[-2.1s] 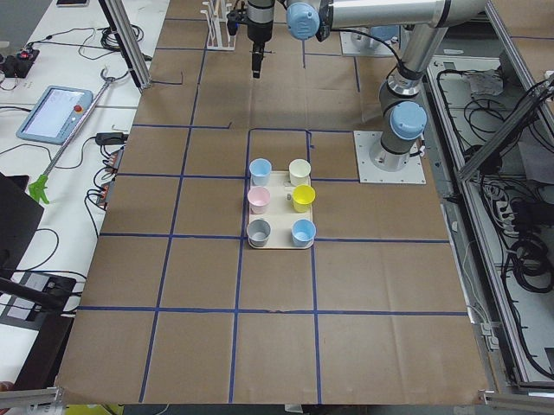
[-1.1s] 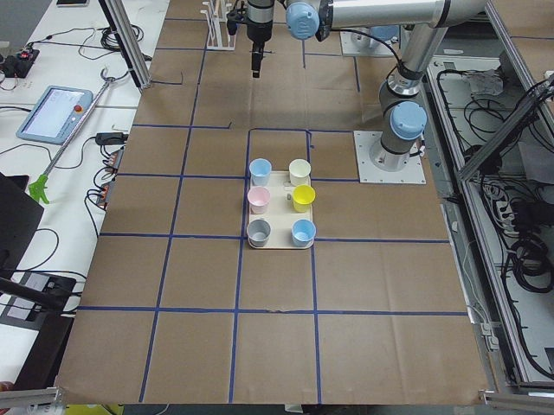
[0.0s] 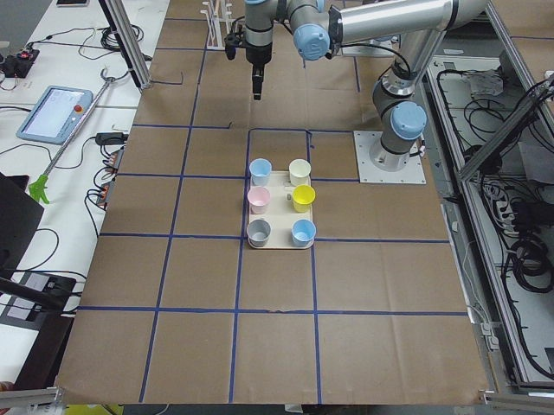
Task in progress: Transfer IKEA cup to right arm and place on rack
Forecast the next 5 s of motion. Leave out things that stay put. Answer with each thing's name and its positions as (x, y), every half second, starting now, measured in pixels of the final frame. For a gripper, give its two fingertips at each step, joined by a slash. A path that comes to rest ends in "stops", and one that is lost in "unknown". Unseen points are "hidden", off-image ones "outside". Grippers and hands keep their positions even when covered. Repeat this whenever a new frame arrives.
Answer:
light blue cup: (261, 171) (261, 171) (261, 171) (261, 171) (261, 171) (261, 171) (260, 171) (259, 171) (252, 159) (239, 137) (226, 116)
robot's left gripper: (258, 104)/(260, 86) (261, 137)/(263, 117) (255, 156)/(257, 136) (255, 165)/(255, 145) (258, 171)/(258, 152) (261, 173)/(261, 155) (260, 172)/(260, 156) (260, 164)/(260, 163) (258, 154)/(258, 153) (247, 132)/(247, 131) (231, 108)/(231, 108)

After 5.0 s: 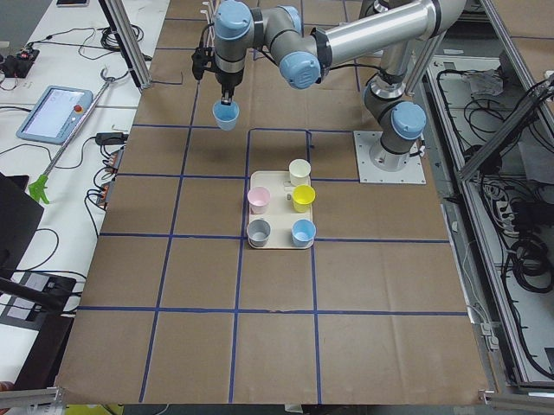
light blue cup: (226, 115) (216, 85) (206, 55) (209, 41) (216, 36) (222, 32) (225, 30) stops
robot's left gripper: (230, 107)/(230, 107) (209, 76)/(209, 75) (206, 47)/(207, 47) (219, 36)/(220, 35) (224, 30)/(225, 30) (233, 28)/(233, 28) (238, 24)/(238, 24) stops
robot's right gripper: outside outside (242, 3)/(247, 1) (234, 9)/(245, 19) (240, 2)/(251, 21) outside/(247, 21) (232, 9)/(243, 30) (226, 9)/(239, 30) (223, 13)/(236, 33) (222, 20)/(235, 40) (221, 18)/(234, 39)

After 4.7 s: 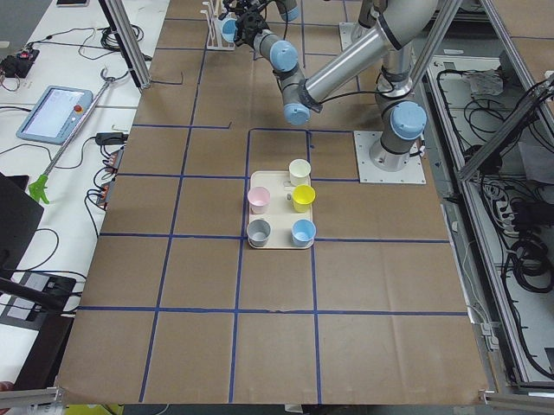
light blue cup: (227, 29) (227, 29) (227, 29) (227, 29) (227, 28) (228, 27) (224, 21) (218, 16) hidden hidden hidden
robot's left gripper: (238, 24)/(239, 23) (238, 24)/(238, 23) (238, 24)/(238, 23) (237, 23)/(238, 23) (233, 25)/(239, 20) (225, 35)/(241, 18) (220, 46)/(237, 27) (209, 63)/(222, 42) (202, 74)/(207, 52) (232, 77)/(233, 59) (256, 72)/(256, 55)
robot's right gripper: (221, 19)/(235, 40) (220, 18)/(233, 39) (220, 22)/(230, 37) (220, 21)/(229, 37) (220, 21)/(229, 37) (219, 21)/(229, 36) (217, 19)/(227, 35) (207, 3)/(216, 20) outside outside outside

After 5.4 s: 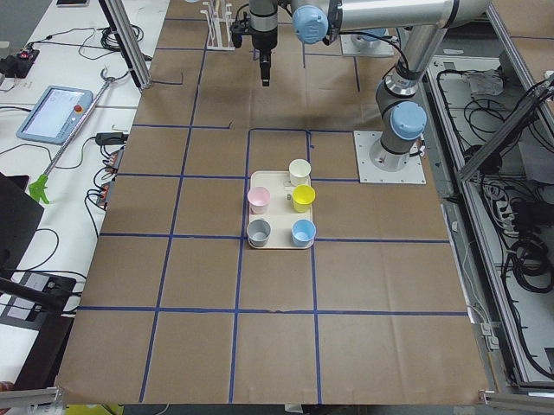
light blue cup: hidden hidden (201, 6) (203, 15) (205, 19) stops
cream cup: (299, 172) (299, 172) (299, 172) (299, 172) (299, 172) (299, 172) (299, 172) (298, 166) (296, 160) (290, 151) (256, 126)
robot's left gripper: (264, 83)/(264, 66) (283, 117)/(281, 98) (298, 141)/(296, 121) (300, 149)/(298, 129) (299, 160)/(298, 141) (299, 167)/(299, 148) (301, 172)/(301, 154) (302, 171)/(302, 158) (298, 163)/(298, 163) (295, 145)/(295, 145) (277, 126)/(277, 125)
robot's right gripper: outside outside (199, 6)/outside (201, 8)/outside (200, 4)/outside outside outside outside/(203, 6) (208, 1)/(211, 18) stops

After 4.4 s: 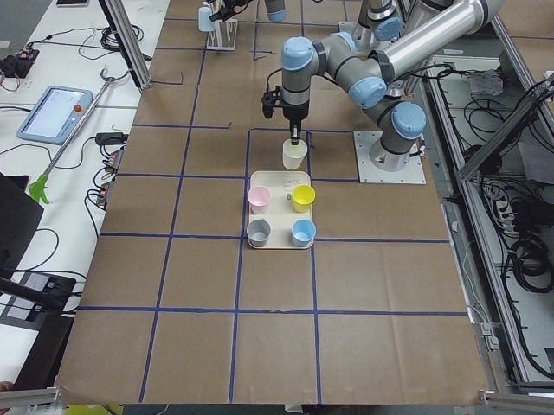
cream cup: (294, 154) (260, 129) (225, 103) (194, 77) (191, 54) (197, 48) (203, 41) (209, 34) stops
robot's left gripper: (296, 148)/(296, 147) (280, 127)/(281, 126) (236, 106)/(236, 106) (204, 72)/(205, 72) (201, 42)/(201, 42) (205, 42)/(205, 42) (215, 40)/(215, 40) (221, 32)/(222, 32) (226, 29)/(227, 28) (228, 28)/(228, 27) (222, 34)/(223, 34)
robot's right gripper: (208, 0)/(212, 18) outside/(212, 17) outside/(211, 17) outside/(211, 14) outside/(215, 12) outside/(224, 17) outside/(225, 21) (214, 7)/(224, 28) (213, 14)/(223, 35) (210, 11)/(221, 33) (209, 7)/(220, 29)

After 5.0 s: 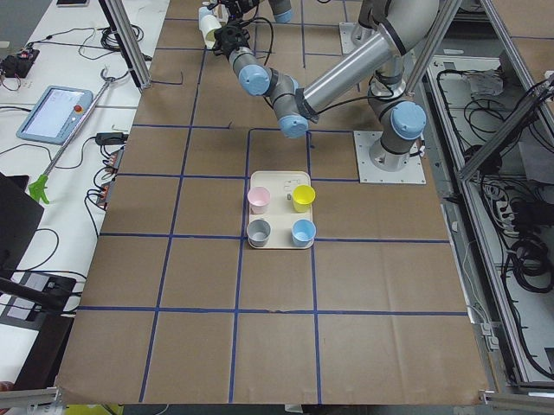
robot's right gripper: (209, 7)/(219, 29) (210, 4)/(220, 27) (210, 4)/(220, 27) (209, 5)/(220, 27) (208, 5)/(219, 28) (207, 7)/(218, 29) (209, 13)/(221, 34) (207, 16)/(219, 37) (206, 18)/(218, 39) stops

